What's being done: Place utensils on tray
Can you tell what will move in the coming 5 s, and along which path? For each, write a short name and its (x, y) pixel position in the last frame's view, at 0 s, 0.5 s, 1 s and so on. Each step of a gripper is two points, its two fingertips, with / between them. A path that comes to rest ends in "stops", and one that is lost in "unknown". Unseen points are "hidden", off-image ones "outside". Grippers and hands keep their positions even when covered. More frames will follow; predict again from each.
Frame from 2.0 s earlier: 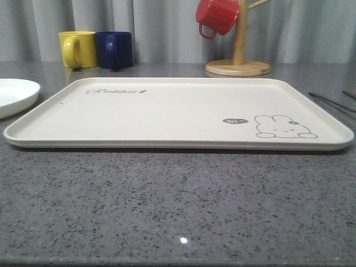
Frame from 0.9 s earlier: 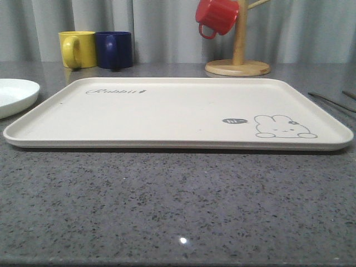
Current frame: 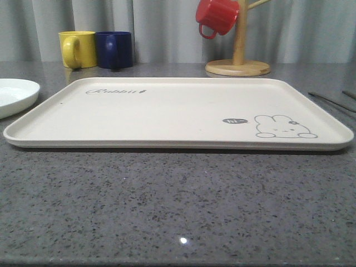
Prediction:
white plate: (13, 98) (13, 98) (13, 98) (13, 98) (13, 98) (13, 79) (11, 33) (58, 31) (115, 70) (126, 99) (128, 103)
robot's left gripper: outside outside outside outside outside outside outside outside (61, 19)/(61, 19) (69, 53)/(70, 53) (64, 53)/(77, 49)

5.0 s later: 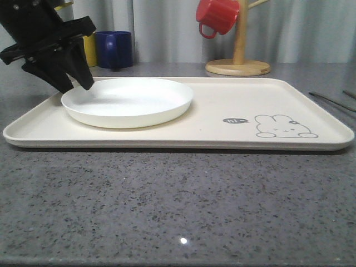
robot's left gripper: (64, 53)/(77, 49) (52, 2)/outside outside outside stops
robot's right gripper: outside outside outside outside outside outside outside outside outside outside (344, 99)/outside

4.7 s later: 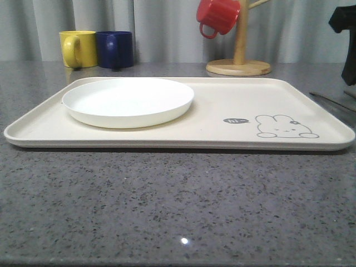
metal fork: (337, 103) (337, 103) (337, 98) (324, 75) (282, 65) (232, 89) (226, 107) (225, 109) stops
robot's right gripper: (352, 77)/outside (340, 107)/outside (348, 111)/(352, 111) (340, 46)/(344, 47) (271, 55)/(276, 56) (226, 84)/(230, 85) (225, 96)/(228, 96) (220, 102)/(229, 103) (220, 89)/(243, 91) (306, 27)/(330, 28) outside

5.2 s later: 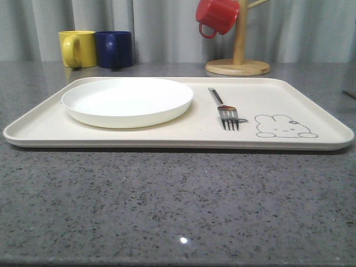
pair of metal chopsticks: (350, 95) (350, 95) (325, 94) (299, 93) (273, 92) (262, 112) (257, 114) stops
robot's right gripper: outside outside outside (326, 50)/(334, 53) (268, 80)/(275, 82) (257, 100)/(265, 101) (251, 98)/(268, 103) (276, 70)/(299, 75) outside outside outside

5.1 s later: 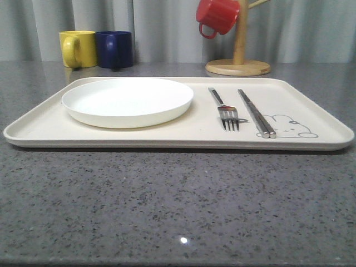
metal spoon: hidden hidden (346, 26) (309, 80) (292, 112) (290, 114) stops
robot's right gripper: outside outside outside (295, 69)/(299, 70) (283, 101)/(287, 101) (277, 101)/(293, 103) (314, 40)/(334, 43) outside outside outside outside

